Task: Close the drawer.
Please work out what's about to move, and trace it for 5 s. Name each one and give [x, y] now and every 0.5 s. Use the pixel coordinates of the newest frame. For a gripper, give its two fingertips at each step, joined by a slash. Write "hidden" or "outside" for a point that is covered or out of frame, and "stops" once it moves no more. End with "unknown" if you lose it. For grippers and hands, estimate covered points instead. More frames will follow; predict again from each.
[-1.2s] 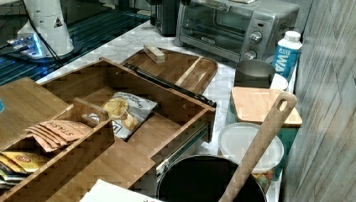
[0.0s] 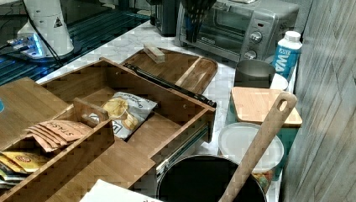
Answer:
wooden drawer with black handle: [127, 112] [127, 112] [127, 112] [127, 112] [114, 120] [98, 130] [81, 140] [62, 153] [58, 155] stops
black robot gripper: [189, 41]/[194, 42] [183, 69]/[188, 70] [181, 86]/[185, 87] [183, 87]/[188, 88] [171, 94]/[175, 95] [155, 102]/[159, 104] [139, 111]/[144, 113] [120, 127]/[125, 129] [116, 130]/[121, 132] stops

